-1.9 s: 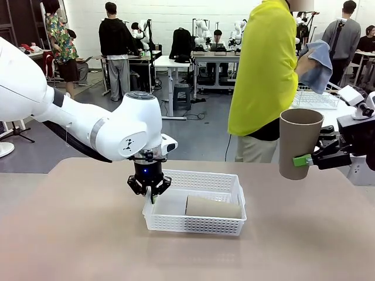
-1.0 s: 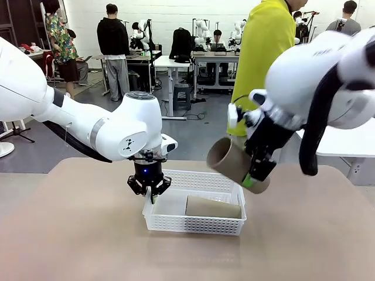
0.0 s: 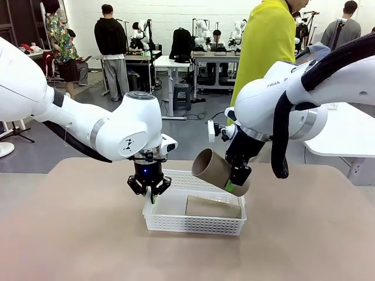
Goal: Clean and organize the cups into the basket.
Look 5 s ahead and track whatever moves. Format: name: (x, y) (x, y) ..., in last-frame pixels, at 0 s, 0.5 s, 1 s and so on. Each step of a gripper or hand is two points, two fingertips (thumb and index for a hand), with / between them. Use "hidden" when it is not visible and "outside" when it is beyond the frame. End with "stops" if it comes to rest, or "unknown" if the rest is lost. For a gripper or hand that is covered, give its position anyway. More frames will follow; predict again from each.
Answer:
brown cup: (220, 172) (215, 173) (211, 174) (207, 177) (208, 181) (210, 185) (212, 190) stops
mint green cup: hidden hidden hidden hidden hidden hidden (301, 63) hidden (313, 61) (311, 67) (319, 102)
blue cloth: (313, 64) hidden hidden hidden hidden hidden (310, 75) (311, 85) (306, 85) (308, 88) (311, 92)
hand on the left: outside outside (305, 53)/(312, 56) outside (308, 59)/(315, 60) (307, 56)/(314, 59) outside outside (319, 48)/(331, 56) (322, 57)/(328, 60) (328, 91)/(342, 98)
hand on the right: outside outside outside outside outside outside outside outside outside (311, 54)/(322, 61) (320, 57)/(327, 66)
robot's right gripper: (224, 172)/(227, 189) (222, 173)/(225, 190) (219, 174)/(222, 191) (212, 174)/(213, 190) (214, 182)/(214, 197) (216, 182)/(215, 198) (217, 182)/(215, 199) (217, 159)/(216, 176) (289, 169)/(296, 190) (311, 177)/(321, 197) (312, 177)/(322, 198)

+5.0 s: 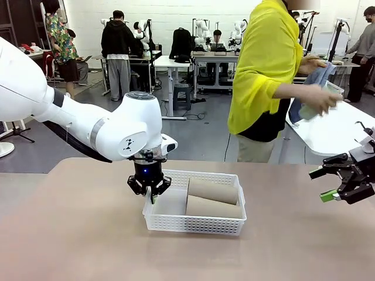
mint green cup: (319, 102) (297, 148) (275, 193) stops
blue cloth: (311, 92) (311, 92) (312, 93) (310, 91) (304, 89) (292, 84) (294, 83) (298, 84) (310, 91) (317, 93) (320, 97)
hand on the left: (328, 91)/(342, 98) (298, 133)/(299, 143) (267, 176)/(257, 187) (307, 121)/(309, 128) (313, 68)/(321, 73) (298, 63)/(306, 68) (300, 61)/(308, 66) (312, 63)/(318, 68) (324, 54)/(329, 60) (336, 58)/(342, 64) (347, 65)/(352, 70)
hand on the right: (320, 57)/(327, 66) (321, 59)/(328, 66) (323, 60)/(329, 67) (319, 58)/(325, 65) (310, 56)/(315, 62) (299, 56)/(301, 61) (300, 55)/(303, 59) (306, 57)/(308, 61) (315, 54)/(320, 57) (323, 53)/(325, 58) (327, 53)/(325, 60)
robot's right gripper: (312, 177)/(322, 198) (311, 178)/(321, 198) (327, 178)/(338, 196) (337, 175)/(348, 192) (335, 175)/(346, 192) (315, 184)/(327, 202) (298, 192)/(309, 208) (284, 189)/(292, 205) (285, 190)/(293, 206) (275, 193)/(281, 210) (267, 196)/(273, 212)

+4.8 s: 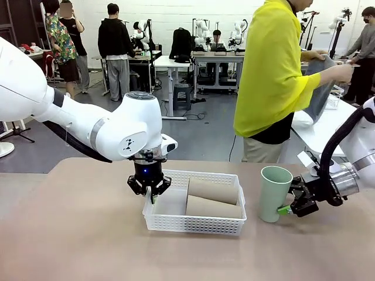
mint green cup: (274, 194) (272, 193) (271, 188) (279, 164) (288, 138) (283, 142) (257, 142) (243, 147) (234, 154) (229, 167) (218, 179)
blue cloth: (319, 90) (322, 107) (323, 121) (319, 122) hidden hidden (329, 128) (334, 127) (339, 126) stops
hand on the left: (347, 65)/(352, 70) outside outside (340, 109)/(347, 116) outside outside (341, 135)/(352, 132) (331, 130)/(340, 127) (318, 124)/(325, 121) outside (287, 139)/(282, 146)
hand on the right: (327, 53)/(325, 60) outside outside (319, 95)/(322, 101) outside outside outside outside outside outside outside
robot's right gripper: (272, 196)/(278, 212) (259, 202)/(261, 208) (259, 202)/(261, 206) (267, 164)/(274, 179) (274, 149)/(280, 162) (273, 152)/(279, 166) (257, 148)/(261, 161) (240, 161)/(243, 175) (238, 163)/(241, 176) (239, 170)/(242, 184) (226, 184)/(229, 199)

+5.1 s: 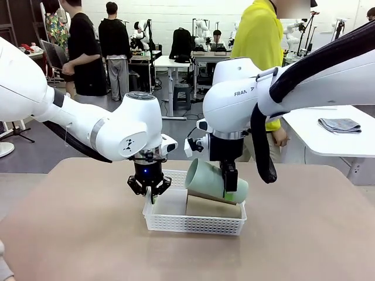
hand on the left: (287, 139)/(282, 146) (284, 143)/(277, 149) (285, 149)/(279, 153) outside outside outside (282, 157)/(275, 159) stops
robot's right gripper: (225, 184)/(228, 199) (224, 185)/(228, 200) (222, 189)/(226, 204) (220, 184)/(224, 202) (220, 182)/(224, 200) (251, 163)/(255, 182) (291, 181)/(303, 200) (289, 179)/(301, 198) (292, 163)/(308, 183) (374, 151)/outside outside

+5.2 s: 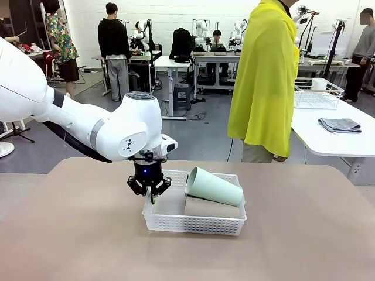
brown cup: (212, 191) (212, 191) (212, 191) (212, 191) (212, 191) (212, 191) (212, 191) (212, 191) (207, 189) (192, 184) (176, 182)
beige cup: (212, 210) (212, 210) (212, 210) (212, 210) (212, 210) (212, 210) (212, 210) (212, 210) (206, 208) (190, 204) (173, 201)
mint green cup: (213, 187) (213, 187) (213, 187) (213, 187) (213, 187) (213, 187) (213, 187) (213, 187) (208, 185) (193, 181) (177, 179)
white plastic basket: (195, 203) (195, 203) (195, 203) (195, 203) (195, 203) (195, 203) (195, 203) (195, 203) (189, 201) (173, 195) (155, 192)
robot's left gripper: (152, 202)/(151, 201) (152, 202)/(151, 201) (152, 202)/(151, 201) (152, 202)/(151, 201) (152, 202)/(151, 201) (152, 202)/(151, 201) (152, 202)/(151, 201) (152, 202)/(151, 201) (150, 199)/(148, 199) (130, 190)/(128, 190) (111, 187)/(109, 186)

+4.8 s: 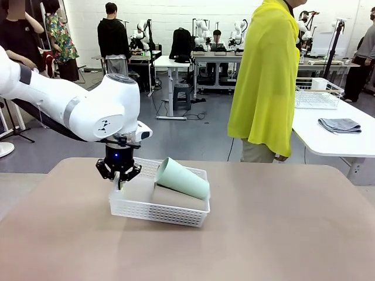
brown cup: (180, 183) (168, 182) (156, 179) (130, 172) (105, 167) (86, 167) hidden hidden hidden hidden hidden
beige cup: (178, 201) (165, 200) (153, 197) (126, 189) (99, 183) (79, 184) (75, 189) stops
mint green cup: (182, 179) (169, 178) (157, 176) (131, 168) (106, 163) (86, 164) (83, 166) (81, 168) stops
white plastic basket: (161, 193) (148, 191) (135, 188) (108, 179) (82, 174) (61, 175) (61, 183) stops
robot's left gripper: (118, 187)/(116, 187) (98, 185)/(96, 185) (99, 186)/(97, 185) (77, 176)/(75, 176) (40, 170)/(38, 169) (17, 170)/(15, 170) (31, 178)/(11, 174) (33, 176)/(12, 172) (38, 166)/(7, 162) (36, 168)/outside (39, 164)/outside

